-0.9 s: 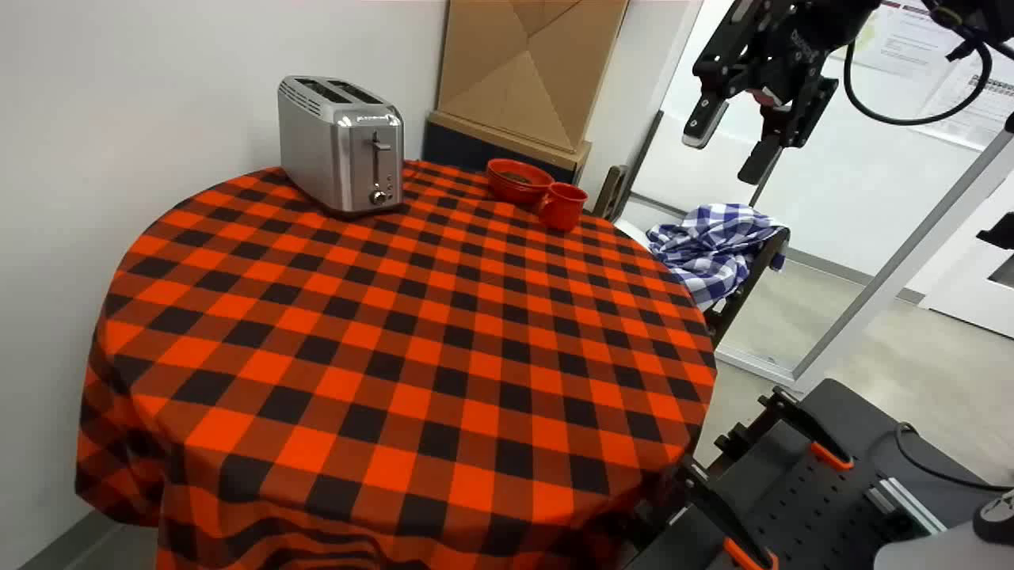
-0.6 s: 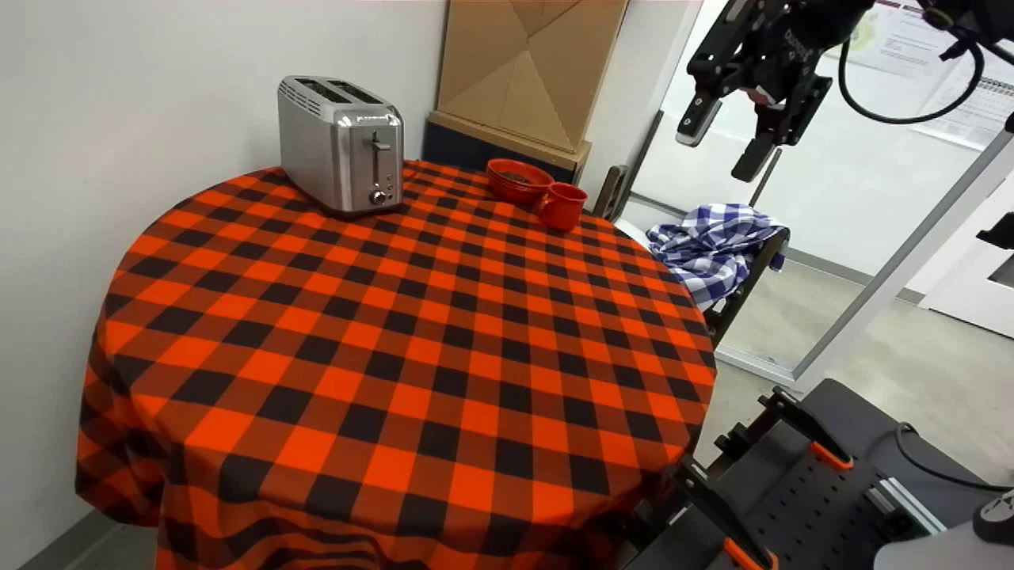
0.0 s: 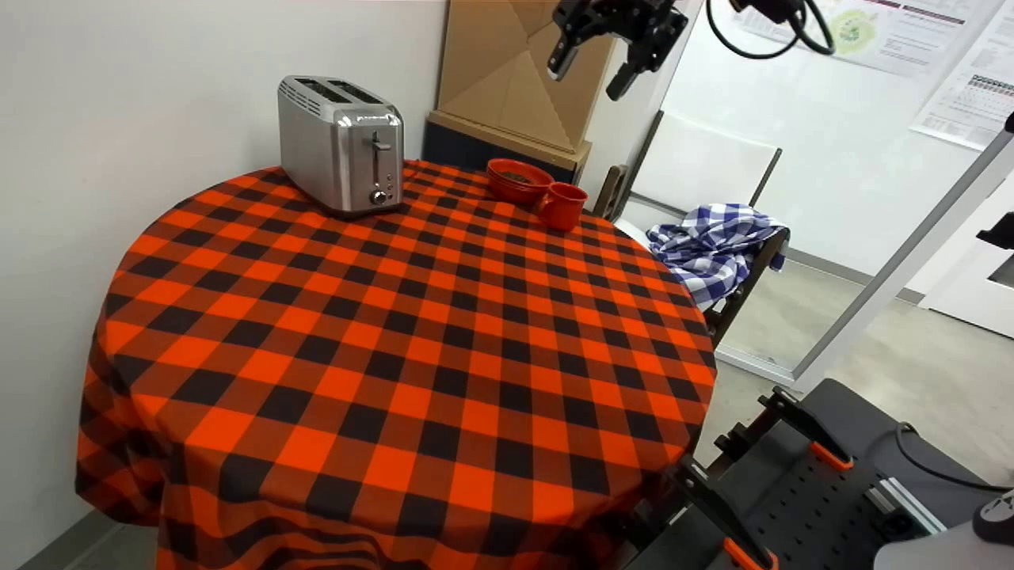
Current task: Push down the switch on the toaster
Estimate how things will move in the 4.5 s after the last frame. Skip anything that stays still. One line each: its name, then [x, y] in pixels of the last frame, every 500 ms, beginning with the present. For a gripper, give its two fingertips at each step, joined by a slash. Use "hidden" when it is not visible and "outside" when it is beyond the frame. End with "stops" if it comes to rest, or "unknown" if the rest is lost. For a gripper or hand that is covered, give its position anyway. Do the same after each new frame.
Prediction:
toaster lever: [382, 146] [382, 146] [382, 146] [382, 146] [382, 146] [382, 147] [382, 150] [382, 158] [382, 179] [382, 182]
gripper: [606, 95]/[553, 77] [534, 34]/[481, 22] [462, 63]/[405, 52] [440, 95]/[398, 93] [405, 94]/[394, 93] [381, 117]/[379, 117] [382, 137]/[381, 137] [379, 157]/[377, 157] [382, 185]/[381, 185] [382, 187]/[372, 186]

